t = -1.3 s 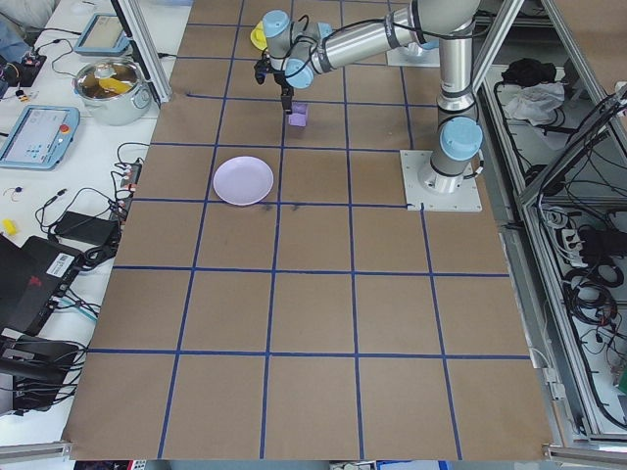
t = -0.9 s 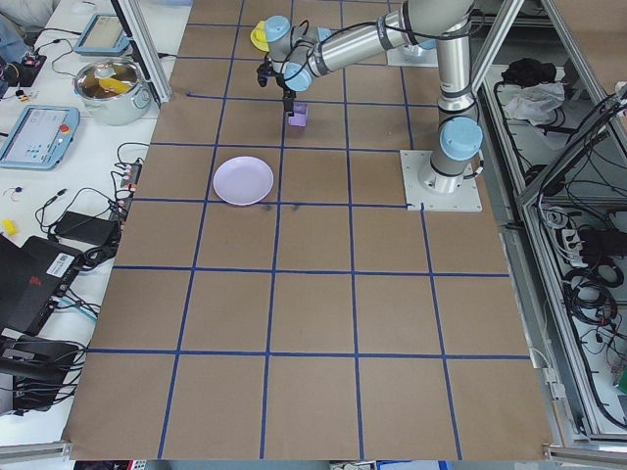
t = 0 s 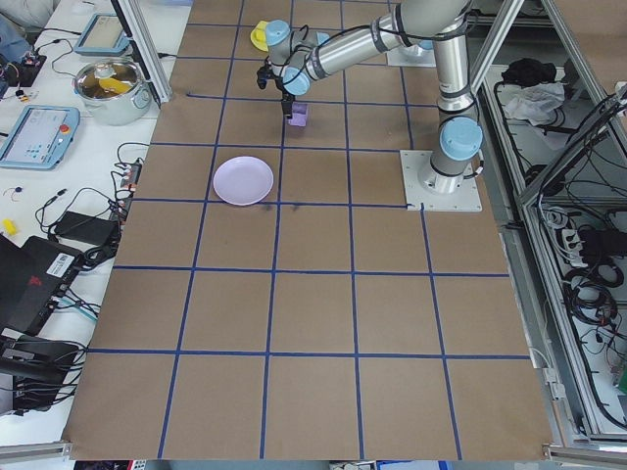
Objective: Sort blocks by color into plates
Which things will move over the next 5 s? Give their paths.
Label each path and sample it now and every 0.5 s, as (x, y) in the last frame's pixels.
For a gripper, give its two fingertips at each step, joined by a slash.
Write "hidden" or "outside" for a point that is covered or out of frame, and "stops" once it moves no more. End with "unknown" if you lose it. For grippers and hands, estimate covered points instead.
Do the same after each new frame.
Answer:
purple block: (298, 115) (298, 115) (292, 114) (281, 114) (269, 121) (254, 142) (243, 159) (241, 169) stops
robot's left gripper: (290, 118)/(293, 102) (299, 121)/(300, 112) (297, 118)/(297, 117) (288, 112)/(288, 111) (268, 121)/(269, 120) (250, 148)/(251, 147) (242, 161)/(243, 159) (239, 175)/(242, 158) (237, 177)/(242, 157) (239, 175)/(243, 154) (244, 140)/(249, 119)

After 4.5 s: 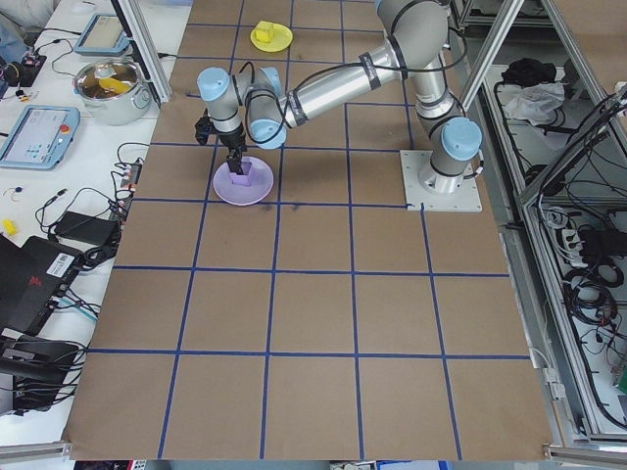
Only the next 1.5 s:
robot's left gripper: (239, 174)/(243, 153) (245, 138)/(249, 117) (271, 84)/(273, 64) (283, 73)/(284, 53)

